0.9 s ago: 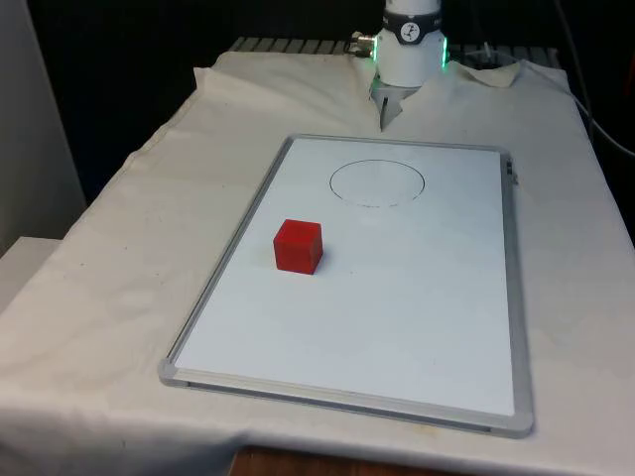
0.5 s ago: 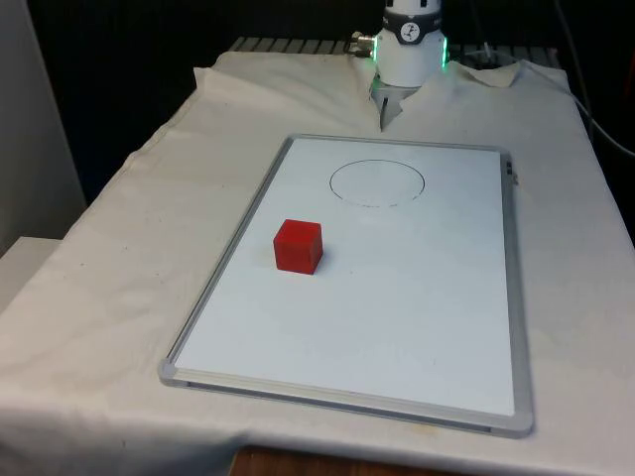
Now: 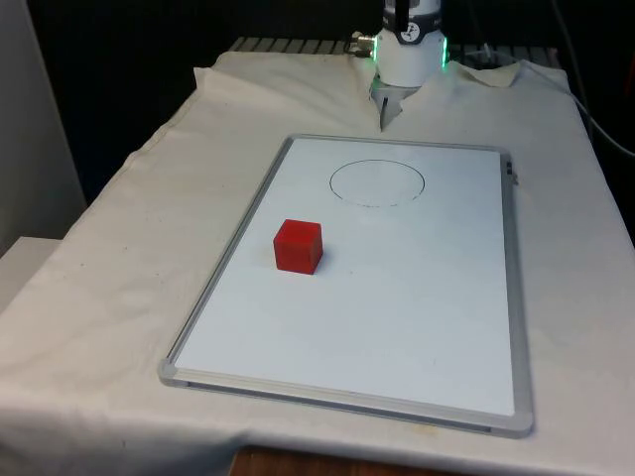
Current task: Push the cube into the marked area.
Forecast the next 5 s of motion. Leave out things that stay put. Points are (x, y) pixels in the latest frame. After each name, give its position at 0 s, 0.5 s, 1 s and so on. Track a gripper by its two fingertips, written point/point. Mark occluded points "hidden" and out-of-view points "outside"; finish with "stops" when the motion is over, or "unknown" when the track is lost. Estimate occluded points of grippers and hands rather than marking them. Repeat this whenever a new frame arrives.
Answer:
red cube: (299, 246) (299, 246) (299, 246) (299, 246) (299, 246) (299, 246) (304, 236) (310, 226) (316, 218) (322, 211) (328, 205)
black robot gripper: (399, 31)/(405, 31) (386, 89)/(393, 89) (374, 147)/(381, 147) (339, 191)/(346, 191) (299, 237)/(306, 238) (279, 263)/(286, 264) (285, 256)/(291, 256) (291, 248)/(297, 249) (296, 239)/(302, 239) (298, 227)/(304, 227) (301, 215)/(307, 215)

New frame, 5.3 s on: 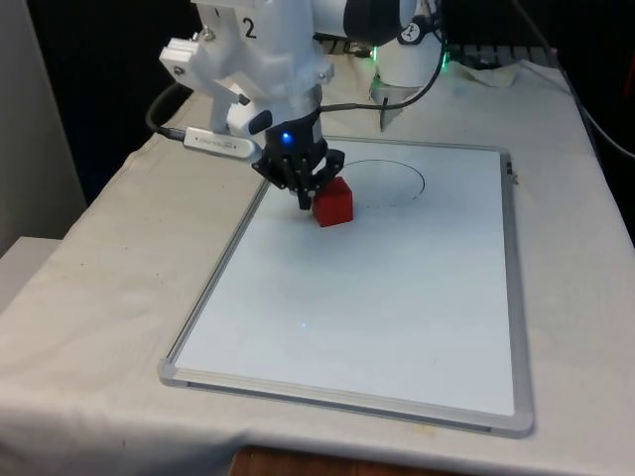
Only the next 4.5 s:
red cube: (331, 201) (346, 200) (361, 197) (377, 188) (391, 185) (393, 185) (394, 179) (394, 172) stops
black robot gripper: (303, 208)/(309, 208) (320, 212)/(326, 212) (337, 212)/(343, 212) (352, 202)/(358, 201) (364, 202)/(369, 201) (374, 213)/(380, 213) (395, 204)/(401, 204) (403, 193)/(408, 193) (416, 178)/(422, 178) (430, 163)/(436, 162)

